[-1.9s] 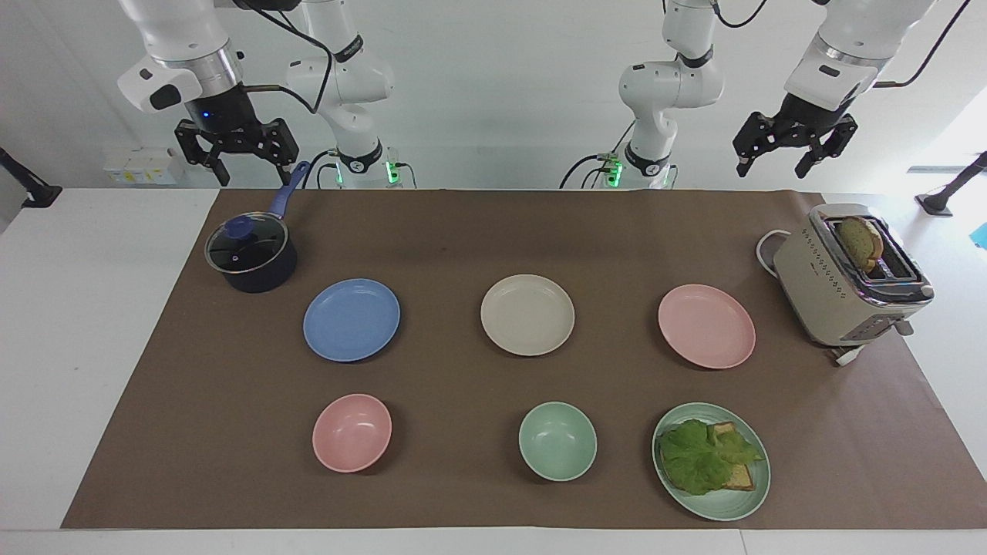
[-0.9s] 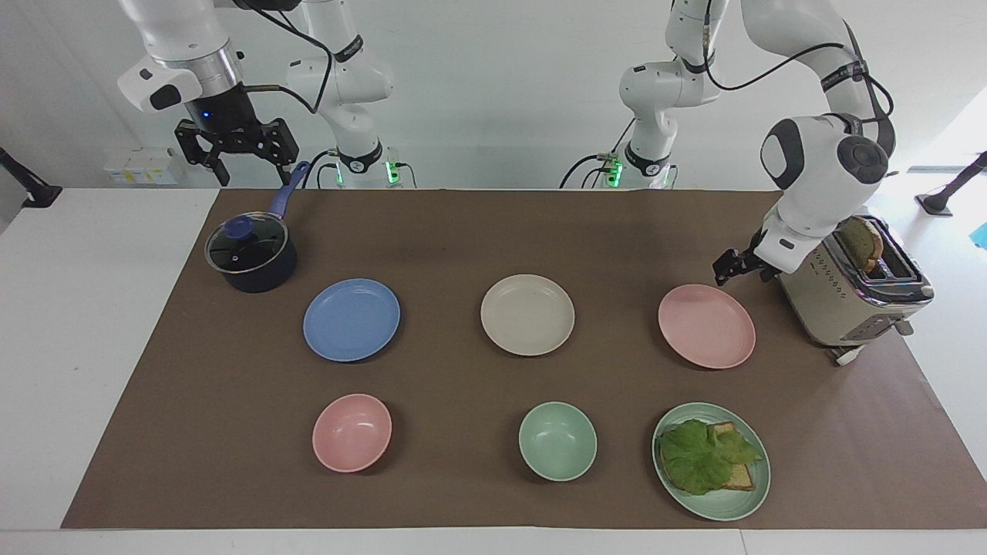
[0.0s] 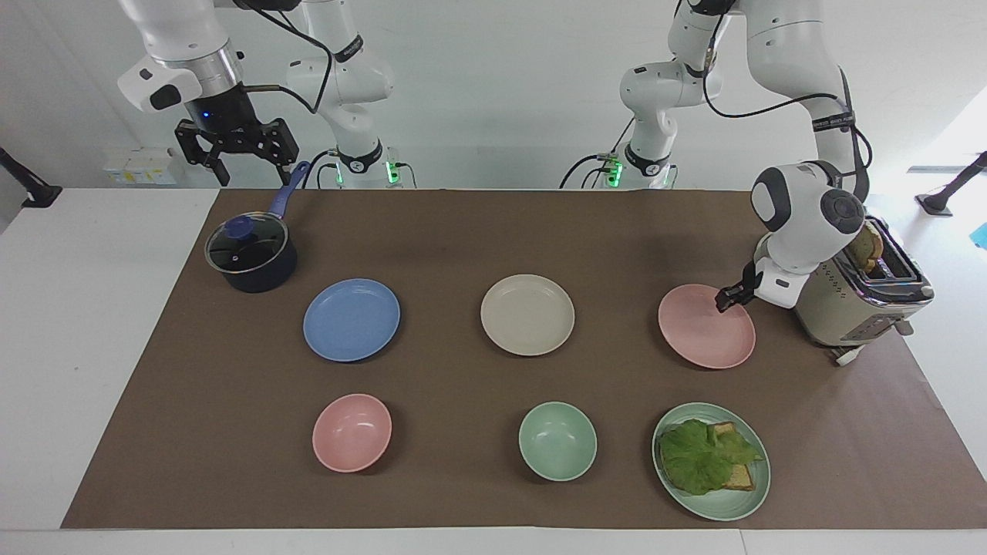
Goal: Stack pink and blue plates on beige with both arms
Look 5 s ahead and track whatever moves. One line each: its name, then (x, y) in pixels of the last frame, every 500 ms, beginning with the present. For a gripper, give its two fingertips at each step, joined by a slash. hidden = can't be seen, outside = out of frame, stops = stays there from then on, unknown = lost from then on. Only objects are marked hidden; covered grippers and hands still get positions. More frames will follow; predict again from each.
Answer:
pink plate: (706, 325) (691, 318) (664, 310) (607, 294) (543, 276) (527, 299) (527, 311) stops
robot's left gripper: (722, 310)/(743, 302) (731, 304)/(733, 303) (710, 298)/(711, 298) (648, 284)/(650, 284) (588, 274)/(590, 274) (571, 295)/(573, 295) (561, 297)/(584, 296) (589, 292)/(628, 290) (689, 260)/(736, 256) (737, 196)/(789, 196) (736, 198)/(787, 198)

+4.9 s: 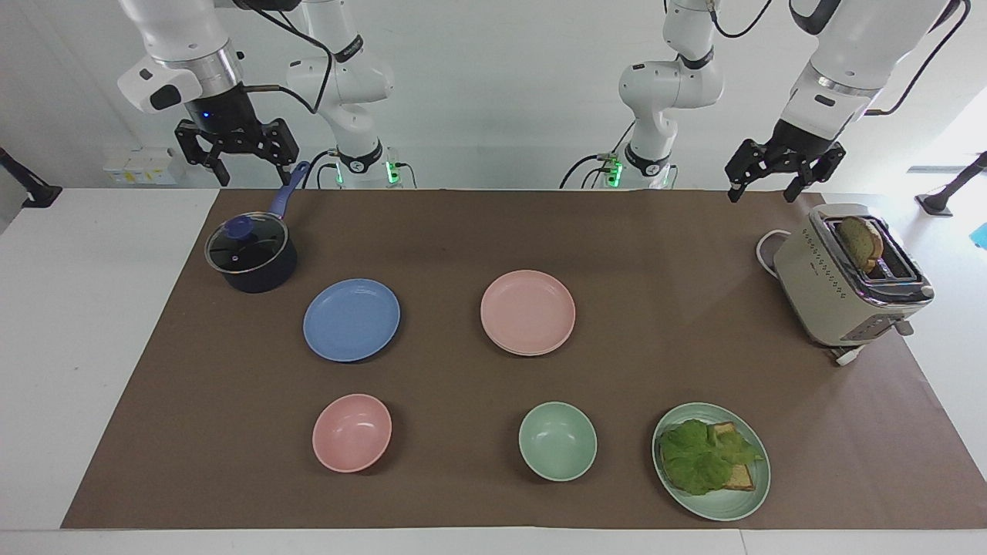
robot's right gripper: (228, 182)/(285, 182) (228, 182)/(285, 182) (228, 182)/(285, 182) (228, 182)/(285, 182) (228, 182)/(285, 182) (252, 226)/(307, 223) (284, 292)/(332, 287) (293, 305)/(338, 299) (291, 320)/(333, 312) (301, 325)/(320, 322) (310, 320)/(313, 320)

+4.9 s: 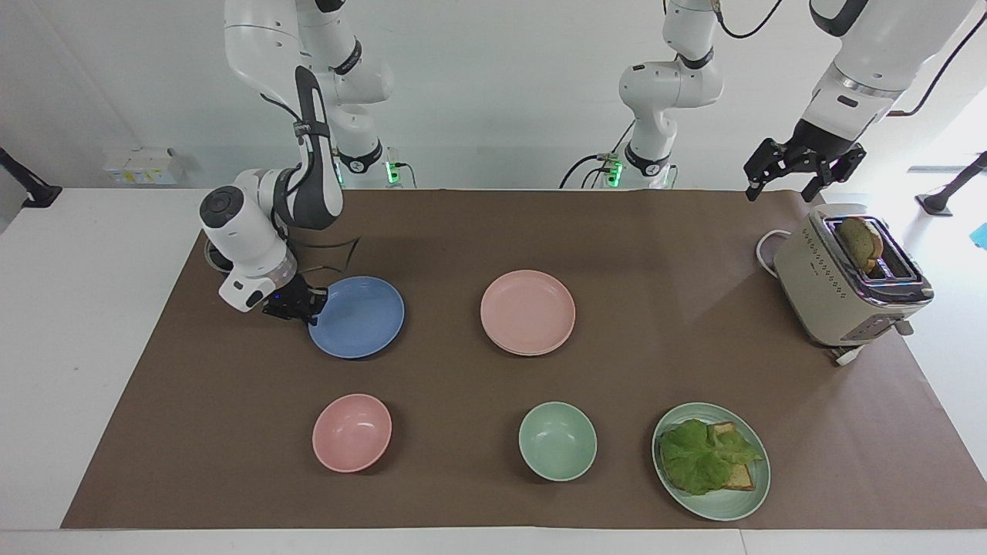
blue plate: (356, 316) (369, 302) (425, 285) (489, 280) (517, 292) (529, 299) (527, 306) stops
robot's right gripper: (310, 323)/(313, 323) (316, 303)/(318, 303) (373, 283)/(376, 282) (440, 279)/(443, 279) (467, 292)/(470, 292) (482, 300)/(484, 300) (479, 303)/(488, 302) (458, 310)/(492, 303) (352, 293)/(400, 290) (281, 253)/(331, 256) (215, 201)/(269, 203)

